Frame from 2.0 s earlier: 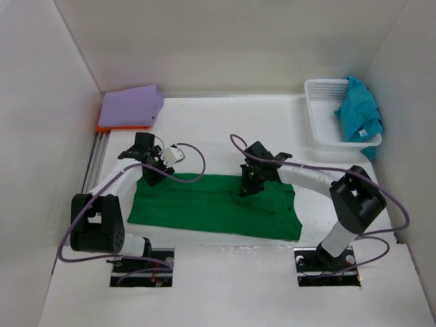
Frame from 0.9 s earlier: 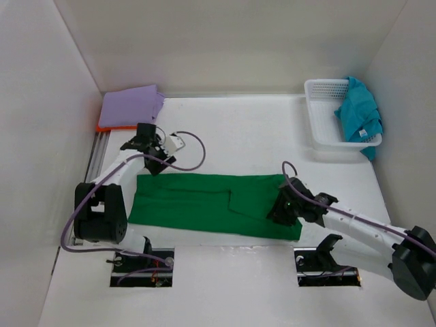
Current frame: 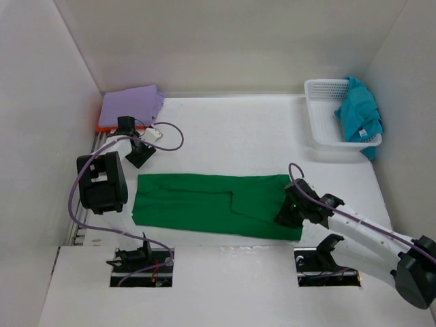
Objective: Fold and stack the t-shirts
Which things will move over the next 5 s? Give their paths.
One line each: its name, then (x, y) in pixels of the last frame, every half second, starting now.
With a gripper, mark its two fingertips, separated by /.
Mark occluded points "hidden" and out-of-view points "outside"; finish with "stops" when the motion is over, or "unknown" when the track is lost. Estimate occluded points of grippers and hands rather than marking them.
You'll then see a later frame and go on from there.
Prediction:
green t-shirt: (218, 204) (217, 202) (215, 200) (214, 179) (213, 166) (212, 166) (211, 162) (211, 153) stops
robot's left gripper: (130, 155)/(140, 164) (136, 158)/(146, 170) (135, 166)/(140, 172) (129, 168)/(140, 175) (132, 168)/(143, 174) (134, 171)/(145, 177) (135, 173)/(146, 179) (147, 173)/(158, 179) (145, 179)/(156, 183) (150, 184)/(154, 185) (149, 193)/(154, 194)
robot's right gripper: (275, 220)/(280, 222) (283, 180)/(299, 186) (284, 177)/(284, 177) (260, 116)/(268, 116) (288, 132)/(299, 136) (276, 142)/(287, 146) (279, 142)/(279, 142) (264, 103)/(273, 108) (232, 154)/(245, 158) (199, 207)/(212, 211) (191, 212)/(193, 214)

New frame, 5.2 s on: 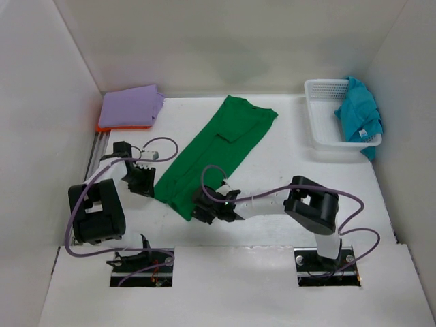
green t-shirt: (214, 156) (224, 168) (233, 177) (233, 177) (233, 177) (233, 177) (233, 177) (233, 177) (234, 176) (235, 158) (234, 151)
robot's left gripper: (149, 195)/(154, 196) (161, 179)/(171, 195) (184, 218)/(176, 235) (192, 235)/(179, 247) (192, 237)/(180, 247) (200, 235)/(188, 246) (205, 235)/(193, 246) (204, 238)/(200, 241) (204, 224)/(202, 226) (207, 169)/(207, 172) (210, 146)/(211, 148)
robot's right gripper: (194, 214)/(194, 214) (226, 235)/(226, 235) (260, 235)/(263, 238) (258, 235)/(264, 238) (252, 236)/(259, 239) (252, 237)/(259, 240) (252, 236)/(259, 240) (251, 239)/(258, 243) (251, 239)/(251, 239) (261, 182)/(261, 182) (257, 160)/(257, 160)

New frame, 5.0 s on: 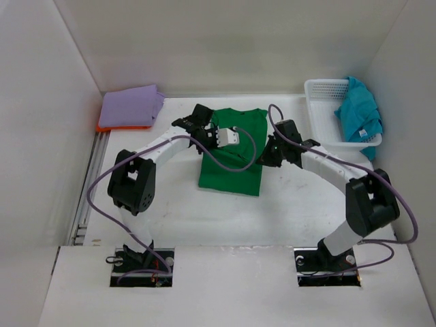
green t-shirt: (234, 151) (234, 150) (234, 149) (234, 149) (235, 149) (233, 152) (229, 161) (226, 196) (224, 191) (225, 186) (225, 182)
robot's left gripper: (210, 146)/(211, 149) (212, 143)/(213, 145) (201, 116)/(207, 131) (200, 165)/(198, 183) (203, 170)/(202, 184) (205, 175)/(205, 178) (199, 198)/(199, 202) (189, 206)/(189, 210) (197, 171)/(199, 173) (200, 161)/(202, 163) (183, 136)/(191, 144)
robot's right gripper: (257, 162)/(257, 162) (258, 155)/(258, 155) (268, 135)/(273, 137) (255, 171)/(265, 175) (249, 186)/(258, 192) (252, 191)/(252, 191) (248, 205)/(248, 205) (246, 226)/(246, 226) (258, 184)/(258, 184) (257, 170)/(257, 170) (259, 153)/(266, 156)

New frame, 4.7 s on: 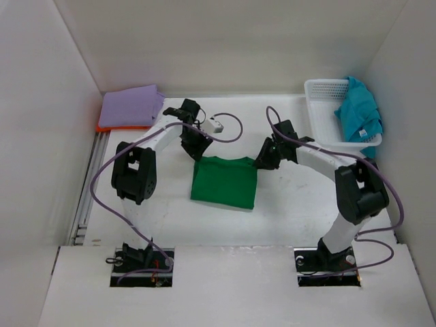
green t-shirt: (225, 182) (225, 182) (225, 182) (226, 181) (227, 180) (227, 178) (227, 178) (227, 178) (227, 179) (204, 147) (177, 122)
robot's left gripper: (196, 155)/(200, 160) (187, 135)/(195, 143) (203, 162)/(207, 166) (197, 148)/(204, 152) (191, 136)/(201, 144) (192, 174)/(199, 180) (189, 165)/(204, 174) (194, 171)/(208, 177) (209, 176)/(210, 177) (185, 133)/(188, 134) (153, 98)/(155, 100)
robot's right gripper: (254, 165)/(257, 167) (263, 147)/(264, 148) (247, 175)/(247, 175) (247, 164)/(247, 164) (250, 156)/(250, 156) (249, 185)/(249, 185) (249, 179)/(252, 180) (257, 185)/(262, 188) (264, 176)/(269, 180) (279, 176)/(284, 180) (281, 180)/(286, 183)

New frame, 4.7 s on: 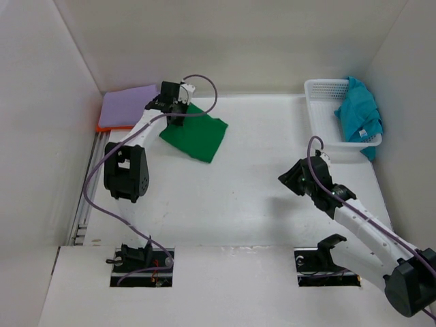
green t-shirt: (193, 132) (169, 117) (145, 102) (138, 103) (134, 105) (130, 107) (130, 107) (127, 107) stops
teal t-shirt: (360, 116) (360, 116) (360, 116) (360, 116) (360, 116) (360, 116) (360, 116) (360, 116) (360, 116) (360, 116) (316, 143)
robot's left gripper: (178, 119)/(180, 121) (144, 93)/(146, 94) (126, 90)/(128, 91) (116, 78)/(119, 79) (109, 106)/(113, 107) (95, 94)/(109, 97) (104, 106)/(120, 110) (158, 132)/(172, 138) (158, 137)/(171, 143) (155, 141)/(169, 147) (145, 136)/(160, 140)
robot's right gripper: (280, 177)/(285, 181) (281, 181)/(286, 185) (281, 183)/(287, 187) (280, 185)/(286, 189) (277, 182)/(284, 186) (270, 181)/(278, 185) (269, 162)/(279, 167) (339, 99)/(355, 108) (335, 116)/(355, 123) (352, 128)/(352, 128) (327, 24)/(327, 24)

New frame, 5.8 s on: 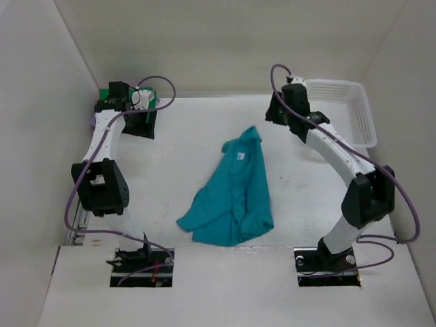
teal t-shirt: (234, 194) (234, 194) (234, 194) (236, 192) (238, 190) (238, 189) (235, 185) (237, 116) (235, 103) (228, 160) (229, 163)
robot's left gripper: (139, 134)/(154, 137) (182, 189)/(191, 198) (197, 203)/(198, 204) (173, 175)/(175, 176) (159, 174)/(169, 178) (170, 188)/(173, 189) (170, 183)/(172, 184) (144, 75)/(146, 77) (151, 141)/(153, 142) (155, 173)/(157, 175) (156, 179)/(158, 180)
robot's right gripper: (267, 113)/(277, 115) (254, 163)/(267, 164) (255, 197)/(260, 197) (279, 193)/(279, 193) (262, 128)/(274, 131) (261, 137)/(272, 141) (253, 138)/(253, 138) (291, 41)/(291, 41) (278, 136)/(278, 136) (284, 169)/(290, 171) (246, 179)/(254, 178)

